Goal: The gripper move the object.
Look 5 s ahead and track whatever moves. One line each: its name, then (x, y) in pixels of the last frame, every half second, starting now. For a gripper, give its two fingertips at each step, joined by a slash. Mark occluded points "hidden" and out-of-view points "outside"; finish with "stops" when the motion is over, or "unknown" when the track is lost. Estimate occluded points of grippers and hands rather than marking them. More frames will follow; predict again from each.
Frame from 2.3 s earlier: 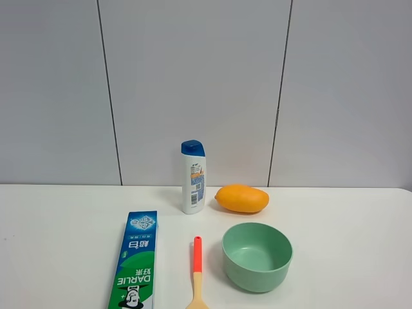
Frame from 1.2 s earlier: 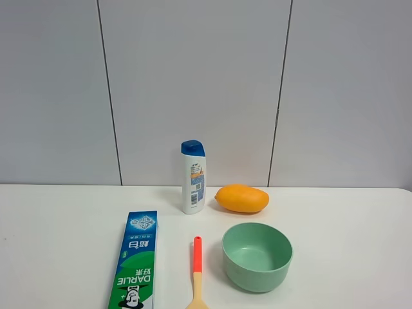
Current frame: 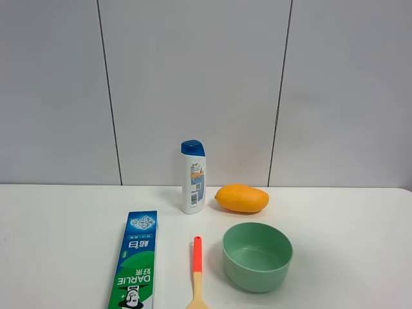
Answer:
green bowl: (257, 257) (257, 257) (257, 257) (257, 257) (257, 257) (257, 257) (260, 261) (263, 229) (181, 93) (132, 98) (108, 131)
black robot gripper: outside (319, 182)/(389, 190) (299, 228)/(365, 234) (288, 239)/(341, 241) (277, 251)/(317, 249) (272, 259)/(301, 255) (282, 267)/(296, 264) (288, 239)/(294, 236) (209, 111)/(216, 108) (160, 107)/(166, 105) (134, 129)/(138, 128)

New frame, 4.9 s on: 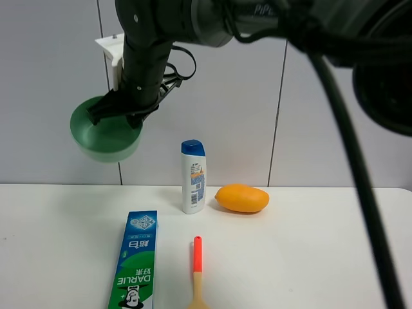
green bowl: (106, 129) (114, 137) (126, 161) (127, 171) (130, 173) (133, 175) (137, 185) (143, 189) (146, 189) stops
black robot gripper: (133, 127)/(137, 126) (138, 135)/(142, 133) (147, 158)/(150, 156) (147, 168)/(151, 166) (149, 168)/(153, 166) (151, 168)/(155, 165) (153, 179)/(158, 174) (147, 182)/(163, 170) (132, 145)/(158, 131) (141, 99)/(177, 85) (164, 61)/(209, 45)

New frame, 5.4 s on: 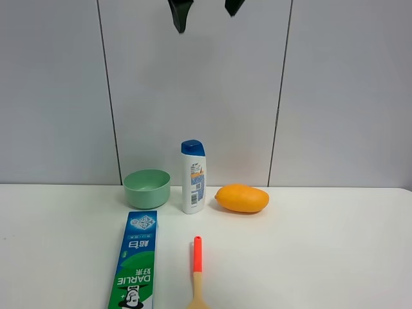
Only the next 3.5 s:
black robot gripper: (181, 33)/(232, 16) (243, 118)/(298, 99) outside outside outside outside outside outside

